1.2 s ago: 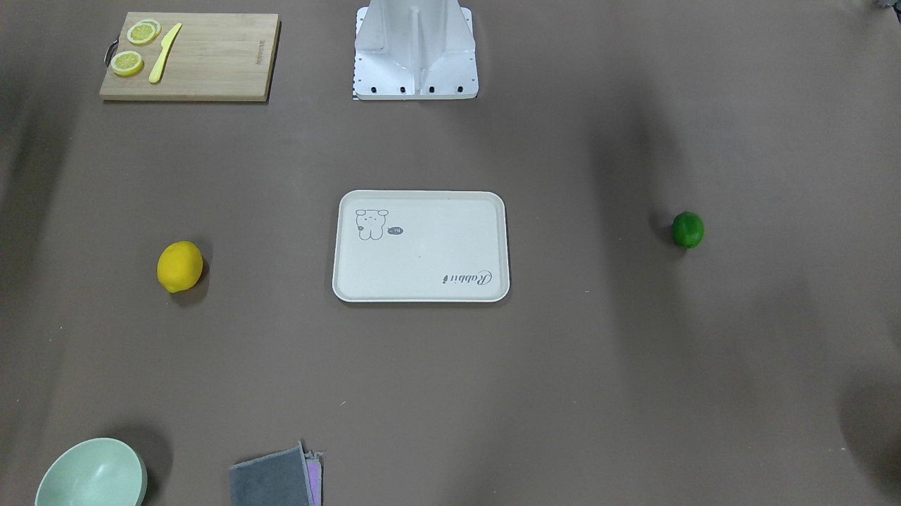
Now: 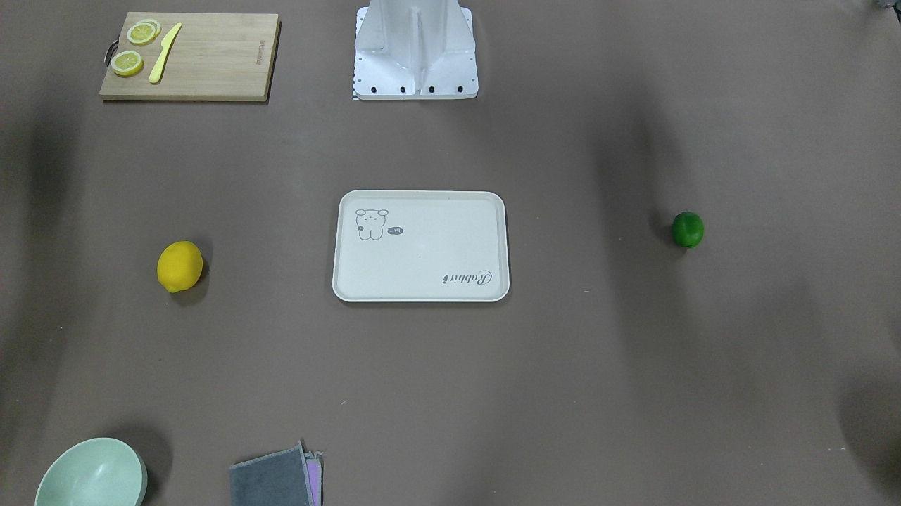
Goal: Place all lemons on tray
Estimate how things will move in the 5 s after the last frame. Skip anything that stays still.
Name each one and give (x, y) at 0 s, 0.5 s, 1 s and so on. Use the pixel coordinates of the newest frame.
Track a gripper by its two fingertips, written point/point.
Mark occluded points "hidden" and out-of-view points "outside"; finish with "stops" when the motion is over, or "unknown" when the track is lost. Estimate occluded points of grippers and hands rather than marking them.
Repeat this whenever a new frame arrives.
yellow lemon: (180, 266) (180, 266) (180, 266) (180, 266) (180, 266) (180, 266) (199, 265) (223, 265) (248, 264) (323, 242) (353, 240)
green lime: (687, 229) (687, 229) (687, 229) (687, 229) (687, 229) (687, 229) (687, 229) (687, 229) (687, 229) (684, 220) (650, 228)
robot's left gripper: outside outside/(874, 219) (819, 234)/(773, 247) (734, 246)/(686, 250) (719, 244)/(672, 245) (731, 238)/(685, 238) (721, 236)/(676, 235) (714, 235)/(670, 234) (706, 231)/(666, 230) (689, 219)/(667, 217) (668, 218)/(644, 216)
robot's right gripper: outside (37, 246)/outside (117, 263)/(59, 276) (163, 269)/(108, 280) (188, 265)/(136, 273) (202, 257)/(151, 264) (202, 254)/(162, 260) (208, 254)/(173, 261) (268, 248)/(233, 258) (338, 225)/(305, 239) (367, 223)/(336, 237)

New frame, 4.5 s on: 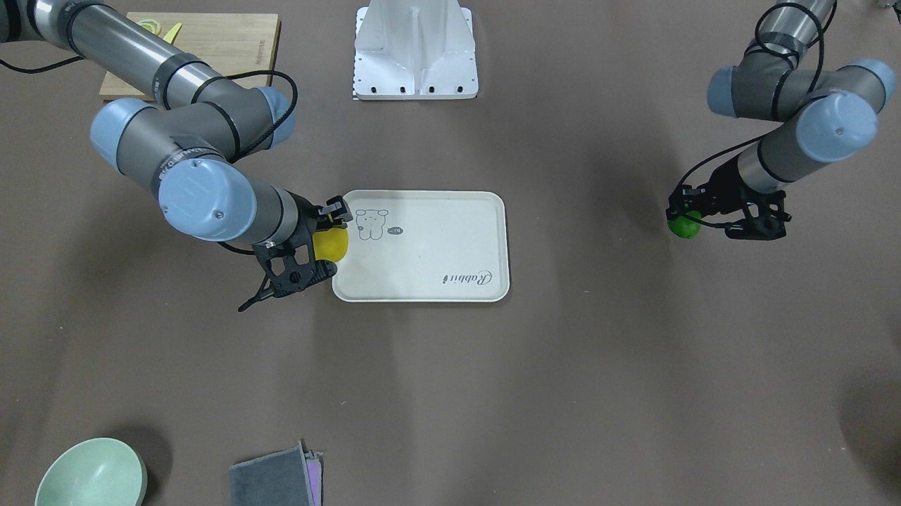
yellow lemon: (328, 240) (355, 240) stops
green lime: (684, 219) (647, 228) (564, 229) (498, 224) (459, 222) (454, 227) (450, 231) stops
robot's left gripper: (689, 218)/(667, 216) (661, 220)/(638, 218) (571, 223)/(545, 219) (495, 213)/(470, 210) (464, 216)/(439, 213) (473, 228)/(435, 222) (524, 236)/(476, 234) (659, 237)/(606, 241) (837, 240)/(779, 243) outside/(898, 216) outside
robot's right gripper: (341, 224)/(309, 238) (368, 223)/(338, 238) (368, 226)/(338, 239) (372, 225)/(327, 244) (349, 239)/(302, 258) (279, 255)/(232, 279) (196, 226)/(149, 251) (86, 219)/(30, 237) outside outside outside

